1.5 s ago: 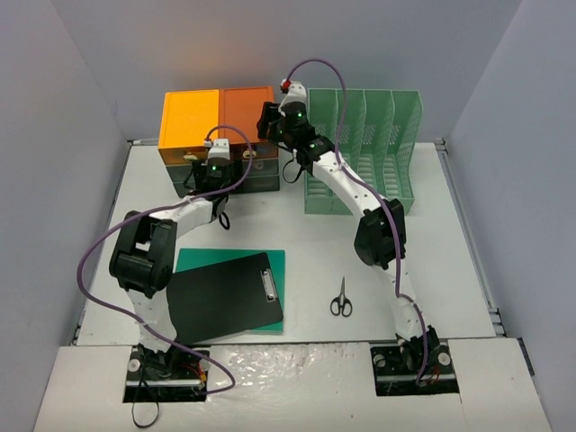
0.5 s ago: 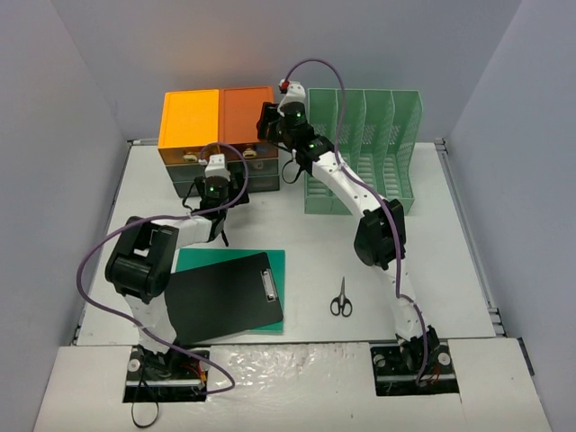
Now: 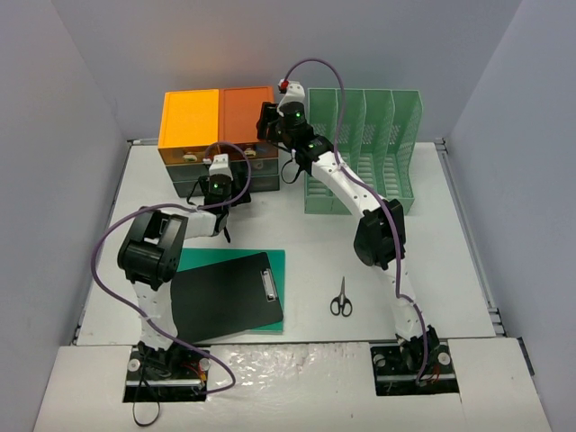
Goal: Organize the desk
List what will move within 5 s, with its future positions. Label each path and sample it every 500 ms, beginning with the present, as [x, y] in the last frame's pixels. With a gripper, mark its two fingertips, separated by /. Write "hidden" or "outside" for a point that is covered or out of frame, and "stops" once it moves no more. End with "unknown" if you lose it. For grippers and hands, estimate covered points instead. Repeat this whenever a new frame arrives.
translucent grey drawer: [227, 177] [226, 176] [225, 175] [225, 175] [225, 183] [224, 197] [223, 204] stops
left gripper: [212, 180]/[241, 177] [214, 180]/[237, 178] [217, 179]/[232, 179] [219, 180]/[229, 180] [219, 190]/[229, 190] [219, 206]/[229, 206] [216, 215]/[231, 215] [211, 218]/[237, 216] [199, 210]/[235, 208] [183, 196]/[224, 194] [175, 193]/[219, 192]
right gripper: [259, 137]/[268, 139] [259, 137]/[268, 140] [259, 137]/[268, 140] [258, 138]/[267, 140] [258, 138]/[267, 140] [258, 139]/[267, 140] [258, 139]/[267, 140] [258, 139]/[267, 140] [257, 140]/[270, 142] [263, 149]/[287, 152] [297, 186]/[335, 191]

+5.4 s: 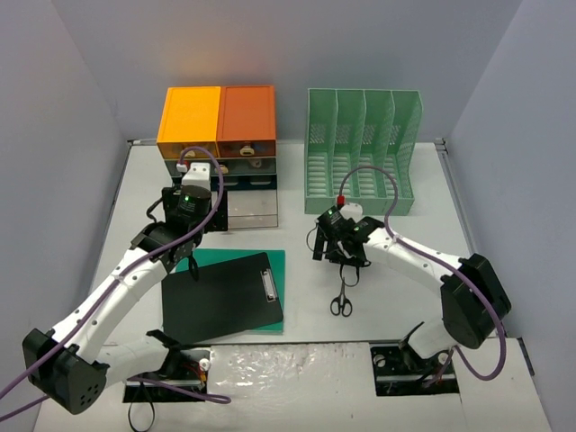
black-handled scissors: [341, 300] [341, 300] [341, 300] [340, 300] [336, 298] [336, 298] [336, 298] [336, 298] [334, 296] [316, 274] [282, 235]
right gripper: [317, 259]/[353, 264] [325, 280]/[357, 287] [333, 294]/[361, 303] [333, 303]/[359, 309] [325, 303]/[350, 309] [321, 299]/[348, 304] [322, 299]/[346, 303] [327, 301]/[342, 304] [328, 300]/[336, 302] [311, 279]/[319, 281] [276, 240]/[285, 241]

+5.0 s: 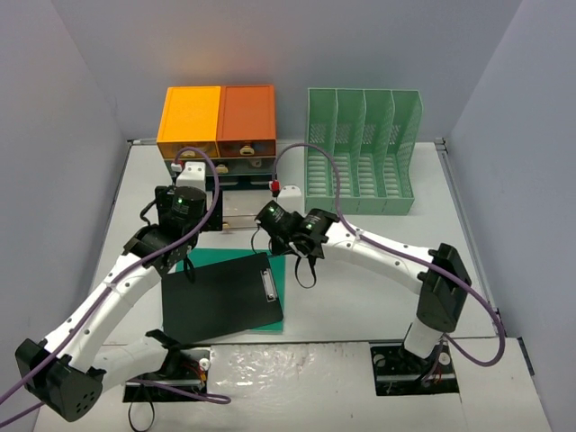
black-handled scissors: [283, 237] [267, 214] [253, 197] [253, 208] [253, 208] [254, 195] [257, 198] [259, 202] [261, 208] stops
left gripper: [173, 193]/[217, 191] [165, 193]/[210, 191] [158, 193]/[205, 192] [159, 195]/[206, 193] [159, 196]/[206, 194] [160, 196]/[207, 194] [161, 196]/[208, 193] [162, 198]/[209, 195] [163, 198]/[209, 195] [165, 200]/[211, 197] [170, 205]/[215, 203]
right gripper: [277, 241]/[286, 243] [262, 219]/[271, 220] [247, 204]/[256, 203] [248, 213]/[257, 212] [249, 214]/[258, 212] [250, 201]/[259, 199] [252, 204]/[261, 202] [253, 210]/[262, 208] [250, 213]/[271, 210] [247, 213]/[276, 210] [254, 181]/[282, 182]

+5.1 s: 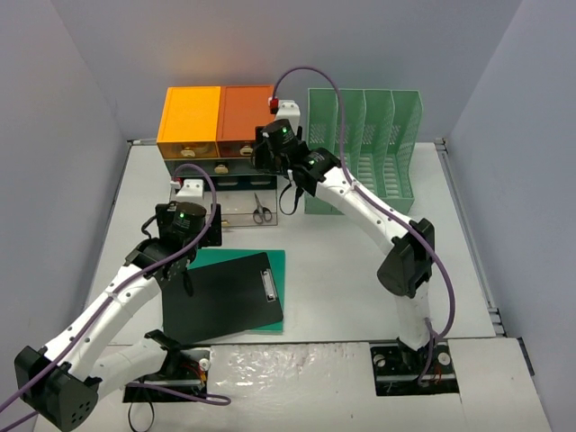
translucent grey drawer: [223, 206] [223, 206] [223, 206] [223, 206] [223, 206] [222, 205] [222, 200] [223, 184] [223, 175] stops
black-handled scissors: [261, 210] [261, 210] [261, 210] [261, 210] [261, 210] [261, 210] [260, 203] [260, 186] hidden hidden hidden
left gripper: [172, 207]/[216, 205] [178, 219]/[219, 217] [186, 223]/[224, 220] [193, 227]/[229, 223] [200, 222]/[236, 219] [208, 217]/[242, 215] [208, 206]/[239, 205] [204, 185]/[234, 185] [208, 176]/[238, 175] [201, 175]/[231, 174] [187, 172]/[224, 170]
right gripper: [256, 169]/[284, 172] [271, 140]/[286, 146] [267, 133]/[277, 140] [264, 127]/[269, 134] stops

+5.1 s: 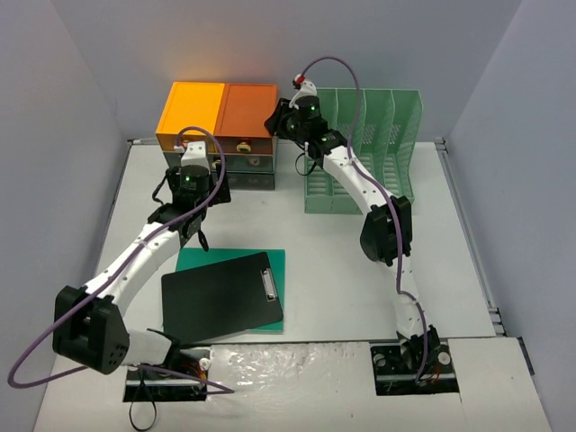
left gripper: [184, 172]/[222, 169] [164, 184]/[207, 179] [155, 204]/[198, 198] [156, 243]/[197, 230] [170, 322]/[211, 293] [180, 320]/[218, 291] [181, 315]/[216, 289] [168, 319]/[201, 289] [165, 326]/[196, 294] [170, 330]/[200, 298] [173, 328]/[202, 296]
right gripper: [265, 126]/[271, 133] [258, 146]/[274, 152] [267, 179]/[294, 184] [286, 223]/[318, 230] [281, 300]/[309, 303] [268, 313]/[293, 315] stops

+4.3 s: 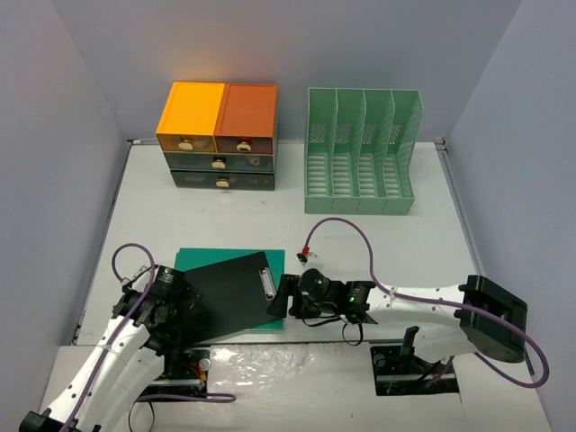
black clipboard: [219, 298] [218, 298] [217, 297] [216, 297] [214, 296] [214, 296] [213, 295] [212, 295] [210, 295] [202, 297] [195, 297]
left gripper: [169, 331]/[199, 300] [172, 329]/[201, 297] [174, 327]/[203, 294] [176, 325]/[205, 292] stops
right gripper: [270, 313]/[294, 316] [267, 312]/[291, 314] [265, 311]/[288, 313] [262, 311]/[285, 311] [261, 309]/[284, 310] [259, 307]/[281, 308] [258, 305]/[281, 305] [258, 301]/[280, 303] [255, 301]/[278, 302] [248, 301]/[270, 302] [244, 298]/[264, 300]

